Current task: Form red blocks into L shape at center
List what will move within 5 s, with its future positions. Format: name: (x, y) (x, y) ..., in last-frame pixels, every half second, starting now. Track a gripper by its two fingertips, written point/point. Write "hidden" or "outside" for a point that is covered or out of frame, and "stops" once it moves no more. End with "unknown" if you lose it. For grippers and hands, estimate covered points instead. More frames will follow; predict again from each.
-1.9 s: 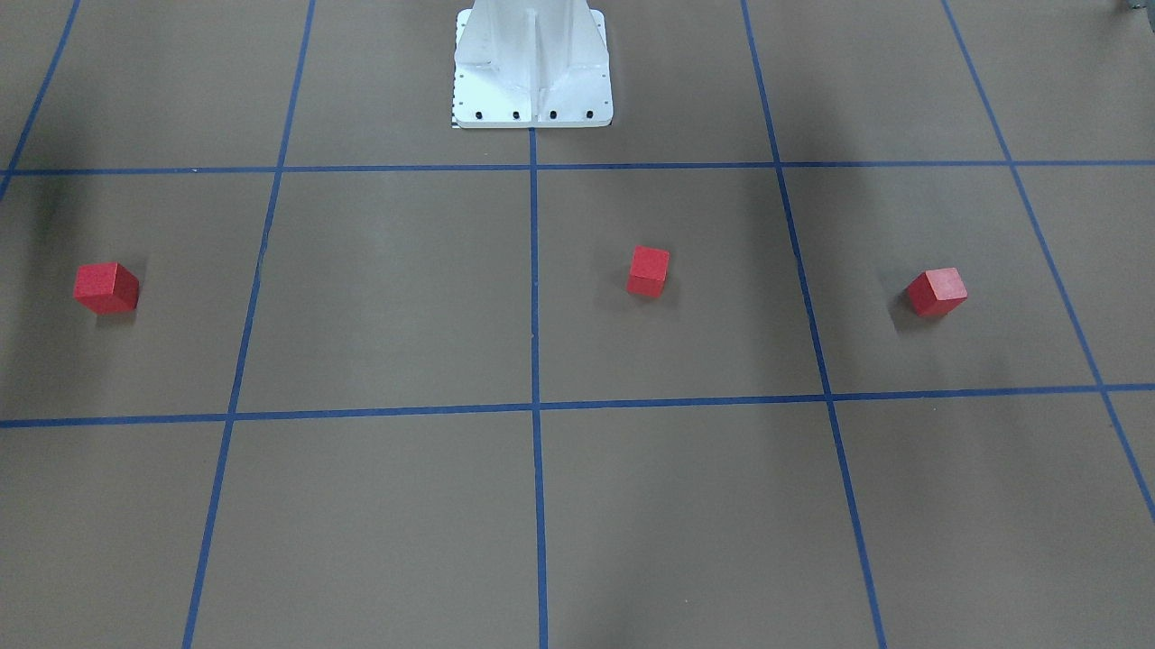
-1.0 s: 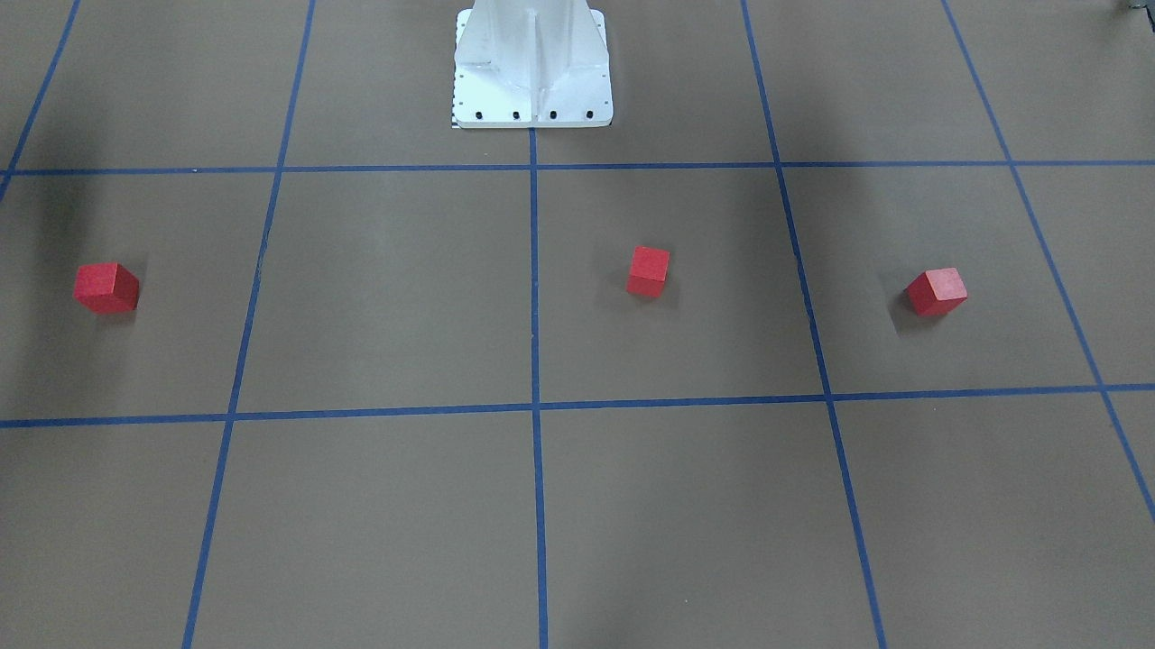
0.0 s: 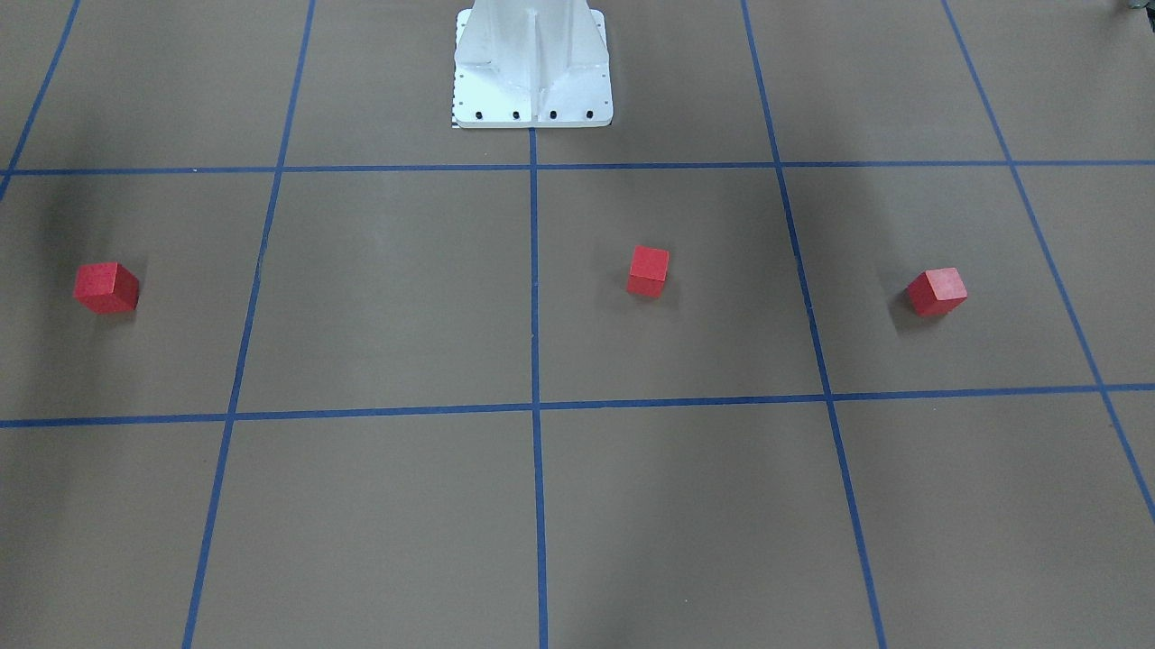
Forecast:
red cube: (648, 272) (648, 272) (648, 272) (648, 272) (648, 272) (648, 272) (648, 272) (648, 272) (648, 272) (624, 284) (592, 300)
robot's left gripper: outside outside/(1119, 221) (952, 279)/(880, 248) (771, 275)/(707, 246) (715, 268)/(655, 246) (702, 261)/(643, 244) (677, 272)/(618, 258) (674, 277)/(617, 265) (670, 276)/(618, 266) (656, 274)/(620, 266) (637, 279)/(601, 274)

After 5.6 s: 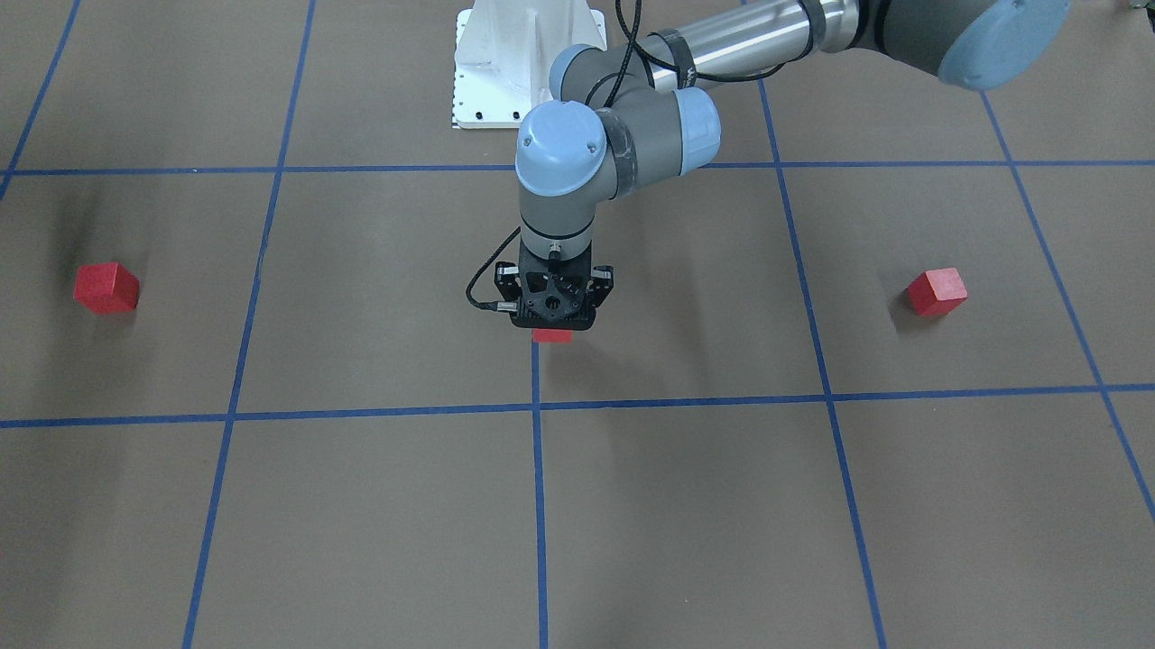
robot's left gripper: (574, 311)/(536, 309) (567, 330)/(530, 328) (563, 329)/(527, 327) (561, 326)/(522, 323) (566, 321)/(505, 316) (570, 299)/(502, 291) (688, 260)/(616, 237) (768, 252)/(695, 225) stops
robot's right gripper: outside outside outside outside outside outside outside (58, 240)/outside (136, 266)/(69, 275) (141, 270)/(75, 281) (129, 276)/(61, 289)

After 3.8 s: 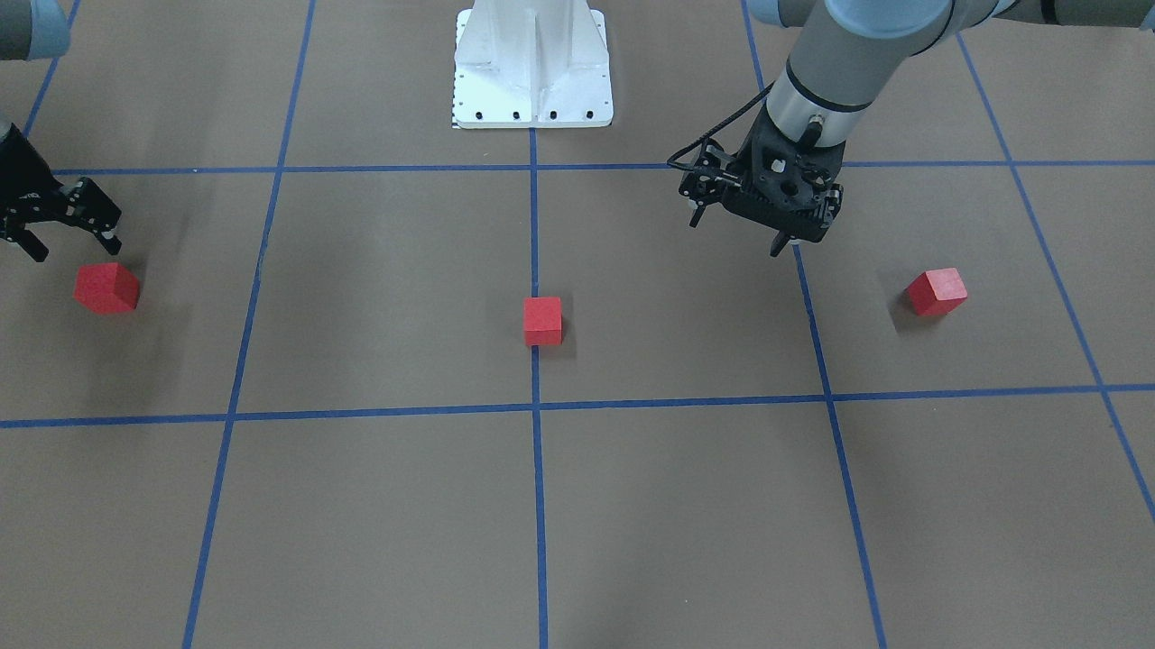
red cube: (106, 288) (106, 288) (106, 288) (106, 288) (106, 288) (106, 288) (110, 288) (124, 285) (141, 282) (262, 260) (379, 235)
robot's left gripper: (770, 250)/(697, 223) (768, 251)/(696, 224) (768, 252)/(696, 226) (767, 253)/(694, 227) (766, 258)/(693, 232) (765, 259)/(693, 233) (766, 259)/(693, 233) (765, 259)/(693, 232) (784, 264)/(710, 237) (907, 290)/(824, 268) (1111, 296)/(1019, 276)
robot's right gripper: (119, 256)/(51, 263) (149, 271)/(84, 282) (125, 271)/(58, 283) (133, 284)/(64, 295) (129, 289)/(60, 299) (132, 291)/(63, 300) (139, 289)/(71, 299) (136, 291)/(87, 299) (162, 284)/(121, 292) (252, 278)/(208, 285) (387, 245)/(344, 249)

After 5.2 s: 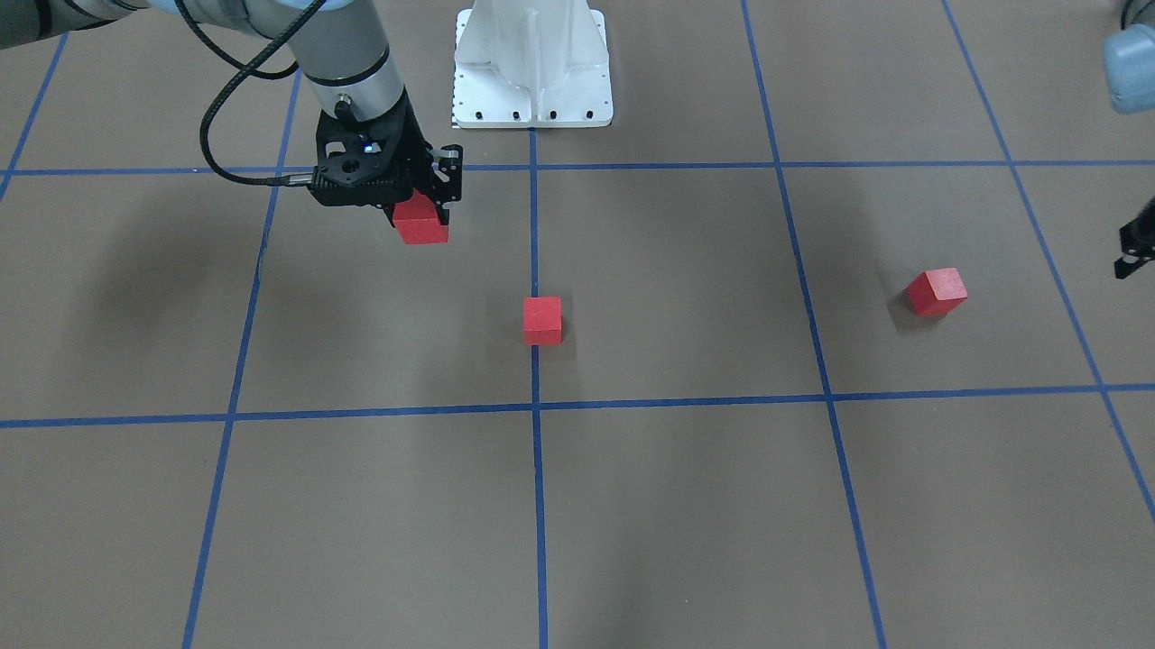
red cube: (419, 218) (468, 224) (518, 230) (542, 240) (543, 254) (543, 267) (546, 272) (548, 276) stops
robot's left gripper: outside/(1093, 273) outside outside stops
robot's right gripper: (425, 230)/(382, 233) (479, 207)/(438, 209) (547, 228)/(508, 227) (562, 246)/(523, 247) (565, 259)/(526, 259) (564, 271)/(527, 271) (562, 276)/(525, 275) (567, 281)/(531, 280) (565, 284)/(529, 283) (559, 289)/(524, 288) (557, 291)/(521, 290)

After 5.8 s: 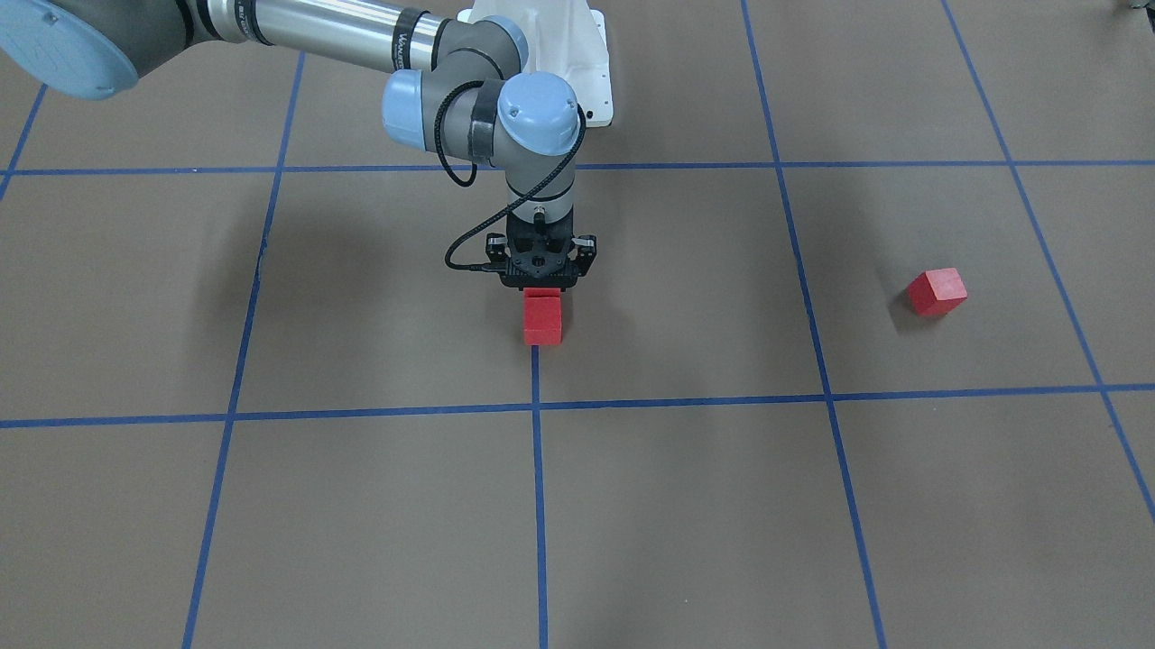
robot's left gripper: outside outside outside outside outside outside outside outside outside outside (1110, 317)/(1039, 295)
robot's right gripper: (560, 290)/(524, 289) (560, 290)/(525, 290) (560, 291)/(525, 290) (560, 291)/(524, 290) (560, 293)/(524, 291) (565, 292)/(520, 290) (578, 286)/(517, 284) (575, 257)/(510, 256) (533, 256)/(457, 259) (377, 314)/(291, 324) (233, 326)/(141, 345)

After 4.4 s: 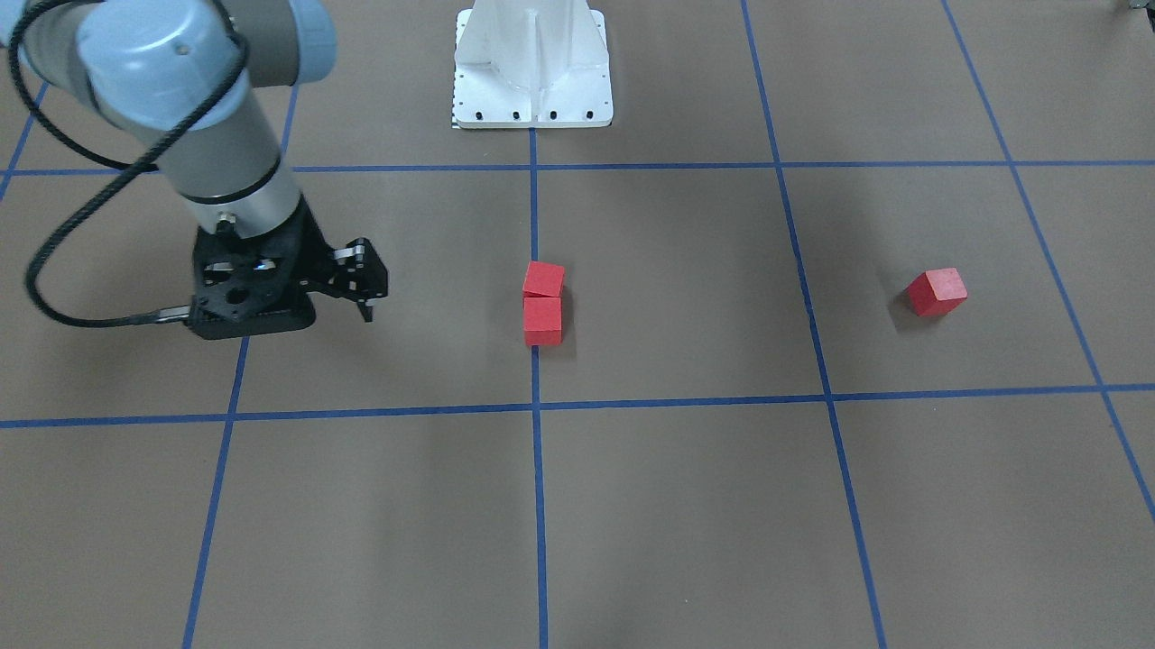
red cube: (935, 292) (935, 292) (935, 292) (935, 292) (935, 292) (934, 293) (912, 307) (889, 322) (865, 336) (782, 341) (699, 347)
robot's left gripper: outside (1135, 325)/(1060, 297) (1045, 304)/(981, 290) (1002, 303)/(941, 295) (984, 301)/(923, 295) (975, 299)/(915, 293) (964, 301)/(916, 296) (946, 305)/(910, 297) (894, 349)/(855, 324) (847, 362)/(810, 334) (721, 360)/(706, 327)
robot's right gripper: (416, 305)/(332, 312) (248, 325)/(156, 343) (216, 327)/(123, 346) (206, 330)/(115, 348) stops

